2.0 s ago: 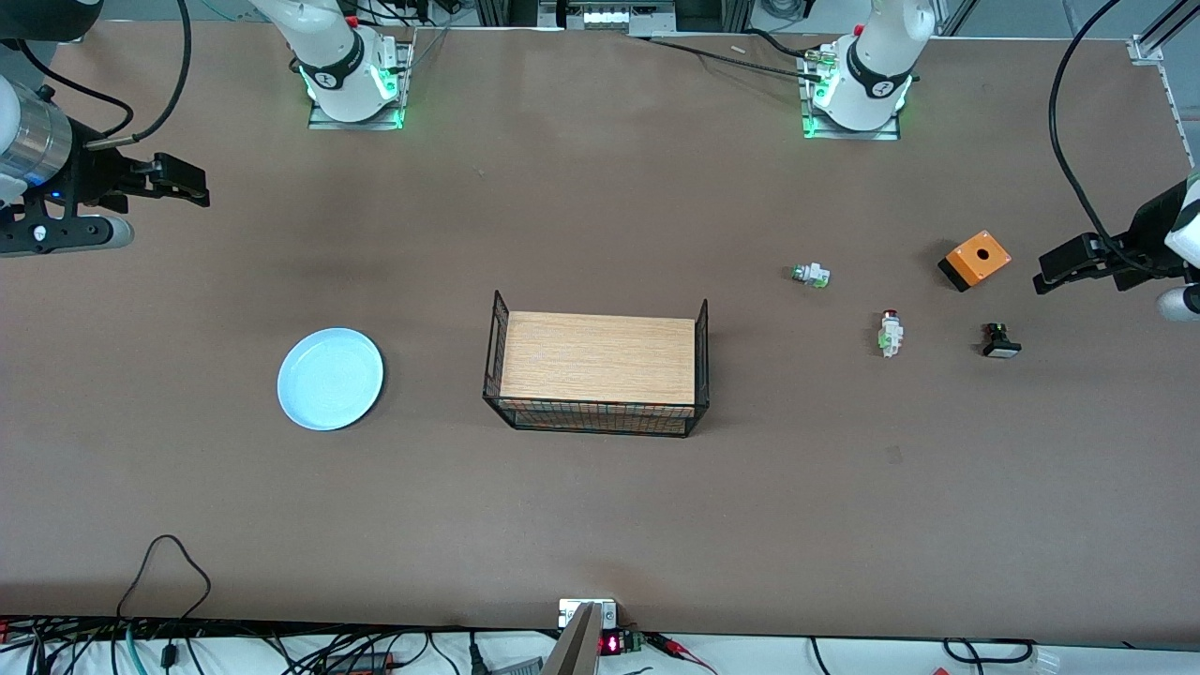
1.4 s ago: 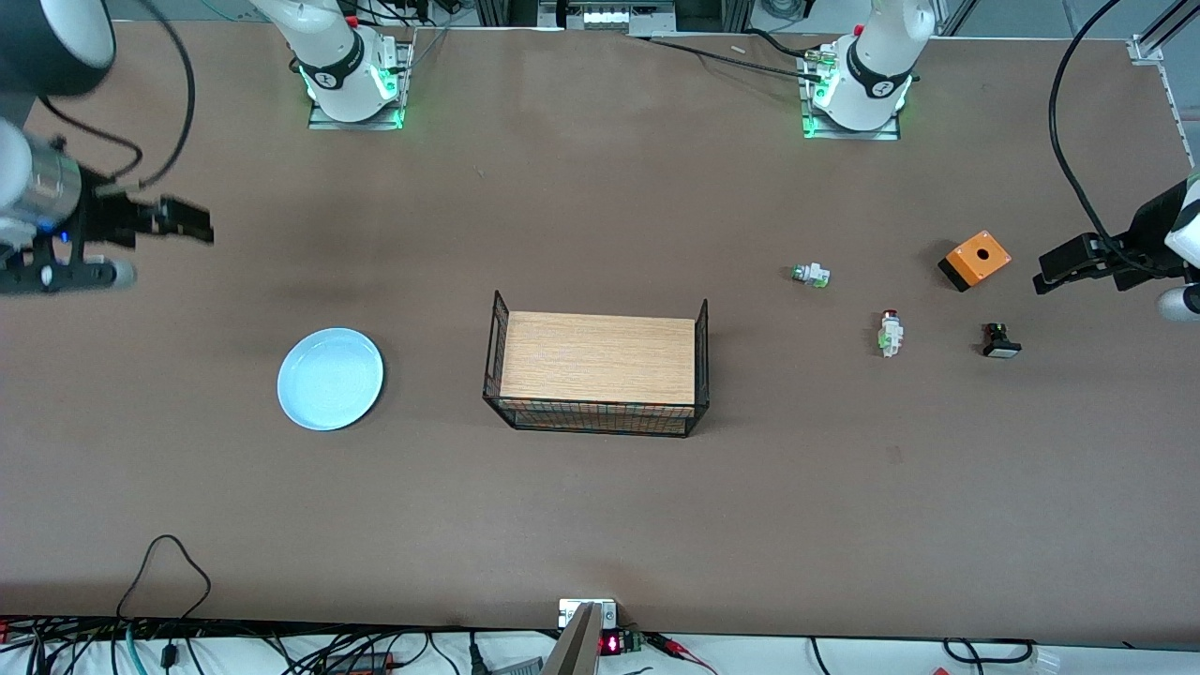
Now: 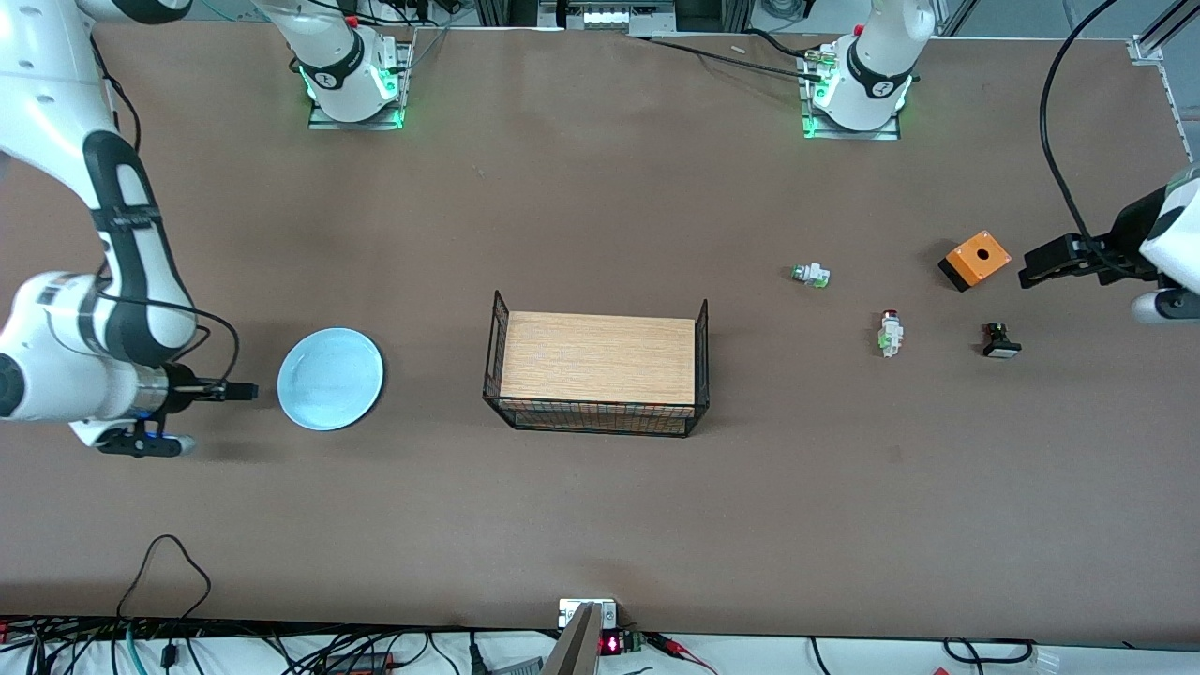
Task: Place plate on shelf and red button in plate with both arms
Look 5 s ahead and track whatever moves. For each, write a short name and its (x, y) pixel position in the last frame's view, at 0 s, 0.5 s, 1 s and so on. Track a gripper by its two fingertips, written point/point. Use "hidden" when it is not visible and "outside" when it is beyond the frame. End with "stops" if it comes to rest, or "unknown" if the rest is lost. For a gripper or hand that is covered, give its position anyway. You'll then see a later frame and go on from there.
light blue plate: (330, 379) (330, 379) (330, 379) (330, 379) (328, 382) (331, 391) (311, 361) (290, 317) (373, 295) (456, 272) (530, 286)
red button with white body: (891, 334) (891, 334) (891, 334) (891, 334) (889, 334) (887, 334) (885, 334) (886, 333) (925, 325) (965, 317) (1022, 302)
robot's left gripper: (1022, 282)/(1095, 279) (1002, 299)/(1069, 295) (954, 327)/(1014, 324) (908, 341)/(960, 338) (887, 330)/(936, 328) (871, 327)/(917, 327) (865, 328)/(910, 331) (871, 327)/(889, 328) (880, 327)/(898, 327) (947, 304)/(968, 305) (1004, 284)/(1028, 285)
robot's right gripper: (204, 388)/(252, 391) (232, 397)/(279, 398) (259, 407)/(305, 406) (266, 405)/(306, 405) (276, 404)/(293, 404) (285, 394)/(287, 394) (256, 373)/(258, 373) (226, 308)/(228, 308) (258, 268)/(259, 269) (389, 243)/(391, 244) (469, 265)/(471, 265)

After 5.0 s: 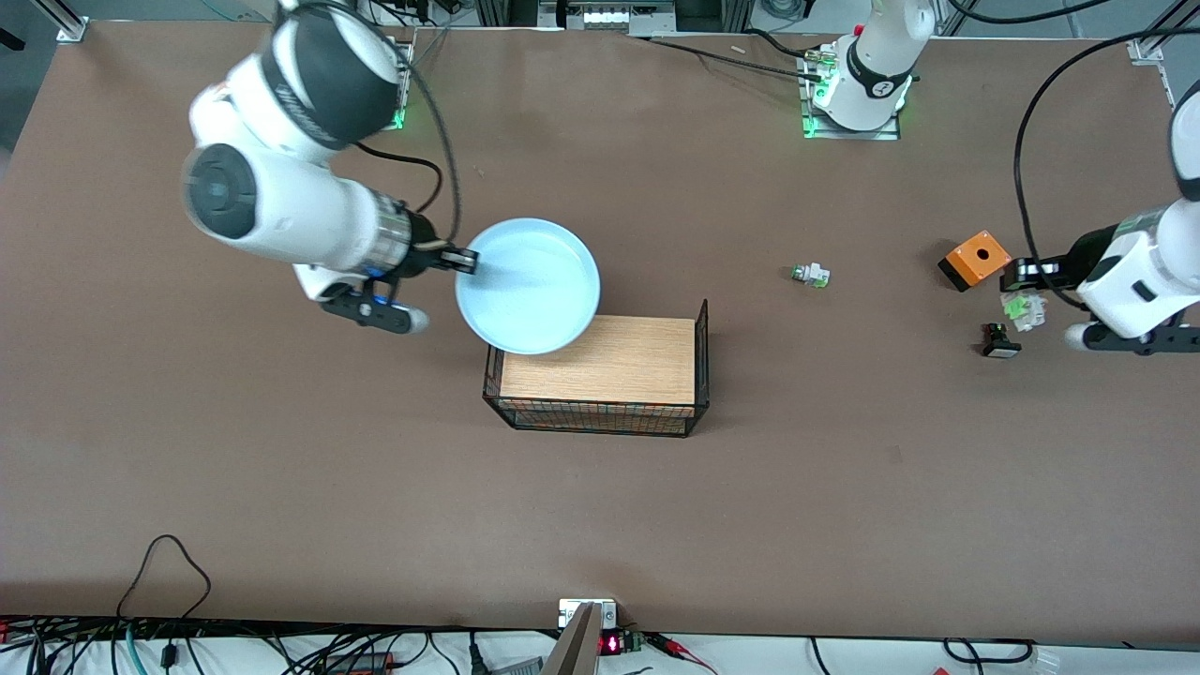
light blue plate: (527, 285) (591, 306) (615, 333) (619, 339) (622, 344) stops
red button with white body: (1022, 302) (1025, 298) (1026, 298) (987, 291) (943, 283) (900, 275) hidden hidden hidden hidden hidden
robot's left gripper: (1002, 285)/(1026, 286) (1005, 282)/(1029, 283) (1006, 282)/(1030, 283) (1003, 282)/(1027, 283) (986, 281)/(1010, 283) (897, 265)/(922, 269) (754, 258)/(778, 262) (678, 286)/(700, 289) (624, 287)/(645, 290) (617, 319)/(637, 322) (612, 330)/(641, 334)
robot's right gripper: (465, 263)/(467, 263) (536, 285)/(538, 285) (562, 310)/(563, 310) (572, 325)/(574, 326) (561, 330)/(572, 334) (557, 328)/(602, 345) (476, 305)/(531, 321) (251, 310)/(313, 310) (189, 252)/(263, 249) (212, 273)/(284, 268) (220, 233)/(290, 228)

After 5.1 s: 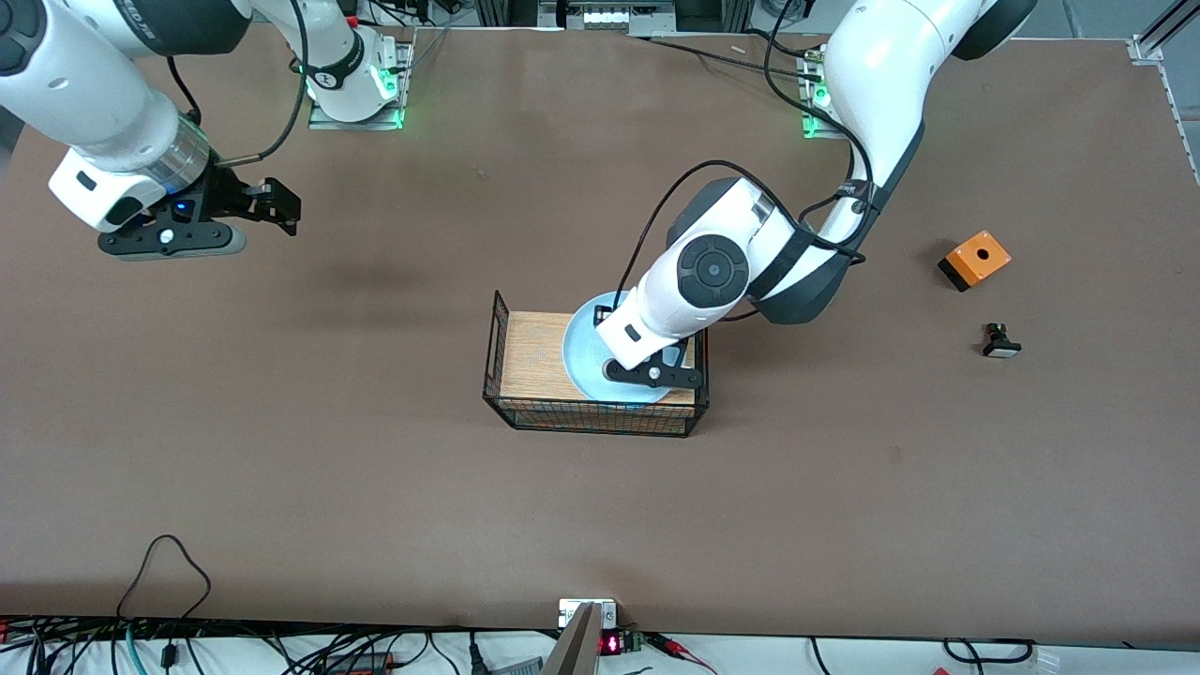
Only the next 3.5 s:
robot's left gripper: (610, 330)/(642, 334) (625, 317)/(687, 324) (813, 334)/(885, 331) (930, 334)/(1004, 322) (998, 333)/(1070, 327) (1005, 304)/(1077, 304) (1008, 312)/(1078, 310) (1037, 292)/(1112, 289)
robot's right gripper: (218, 233)/(288, 229) (197, 247)/(271, 243) (175, 248)/(247, 248) (173, 245)/(241, 247) (173, 243)/(242, 244) (178, 247)/(249, 246) stops

